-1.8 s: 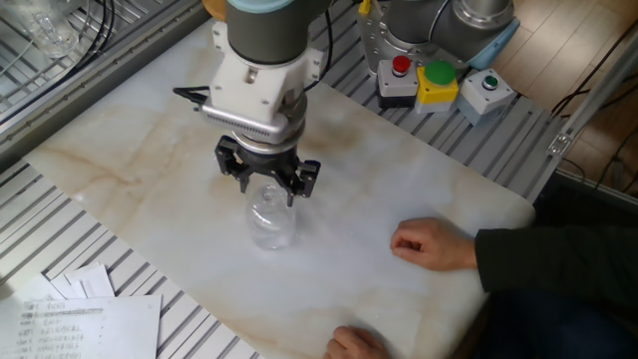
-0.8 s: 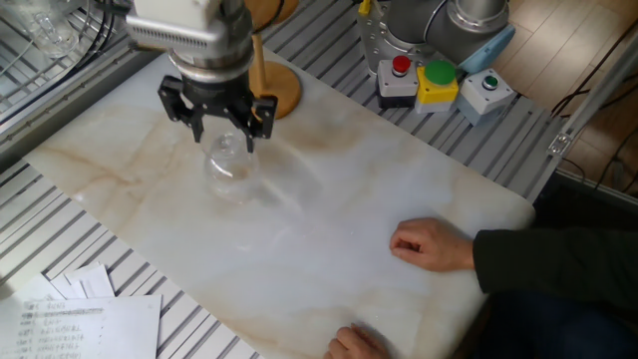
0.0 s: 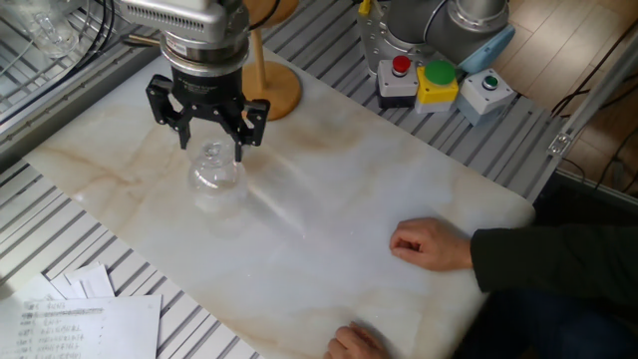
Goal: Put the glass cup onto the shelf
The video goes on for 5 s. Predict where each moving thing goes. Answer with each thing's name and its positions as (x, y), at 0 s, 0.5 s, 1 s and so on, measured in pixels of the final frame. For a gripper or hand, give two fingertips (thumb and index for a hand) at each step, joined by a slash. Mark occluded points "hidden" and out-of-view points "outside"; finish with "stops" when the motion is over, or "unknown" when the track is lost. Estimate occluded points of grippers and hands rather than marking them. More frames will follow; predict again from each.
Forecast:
clear wine glass: (216, 172) (216, 163) (206, 133) (197, 104) (201, 115) (202, 142) (202, 144) (204, 140) (217, 114) (231, 121) (238, 125)
wooden glass rack: (255, 48) (255, 48) (255, 48) (255, 48) (254, 51) (265, 67) (295, 93) (320, 121) (323, 156) (318, 159) (317, 160)
hand on the left: (352, 323)/(339, 330) (352, 323)/(339, 330) (377, 305)/(359, 304) (366, 205)/(347, 203) (364, 199)/(351, 196) (368, 200)/(355, 195) (368, 198)/(356, 195) (369, 197)/(356, 195) (368, 200)/(357, 197) stops
hand on the right: (392, 251)/(391, 245) (394, 128)/(384, 101) (368, 242)/(361, 237) (362, 212)/(354, 192) (288, 89)/(291, 79) (266, 72)/(271, 89) (291, 105)/(300, 121) (312, 139)/(324, 153) (312, 177)/(332, 185) (311, 179)/(325, 189) (309, 181)/(324, 190)
gripper: (215, 150)/(215, 150) (215, 149)/(214, 149) (205, 109)/(204, 109) (192, 74)/(192, 74) (200, 81)/(200, 81) (201, 116)/(200, 116) (199, 126)/(198, 125) (201, 117)/(200, 117) (214, 94)/(214, 94) (228, 92)/(227, 92) (236, 102)/(235, 102)

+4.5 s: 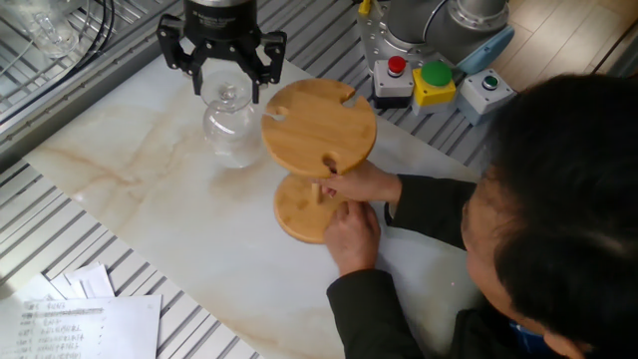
clear wine glass: (231, 121) (238, 125) (244, 129) (251, 131) (257, 133) (262, 135) (269, 139) stops
hand on the right: (311, 179)/(325, 189) (309, 181)/(324, 190) (307, 182)/(323, 191) (307, 182)/(323, 192) (305, 182)/(323, 192) (302, 182)/(322, 192) (303, 182)/(322, 192) (304, 183)/(320, 191) (305, 192)/(316, 190) (306, 197)/(314, 189) (305, 197)/(313, 189)
gripper: (230, 94)/(229, 94) (237, 102)/(236, 102) (245, 104)/(244, 104) (252, 108)/(251, 107) (258, 106)/(257, 106) (261, 108)/(261, 108) (271, 114)/(270, 114) (279, 120)/(268, 116) (290, 123)/(256, 112) (299, 125)/(252, 112) (304, 126)/(248, 112)

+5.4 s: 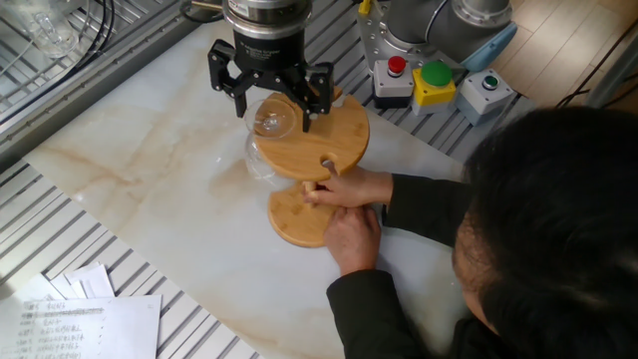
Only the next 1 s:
gripper: (306, 125)/(247, 112) (264, 100)/(262, 99) (222, 53)/(221, 53)

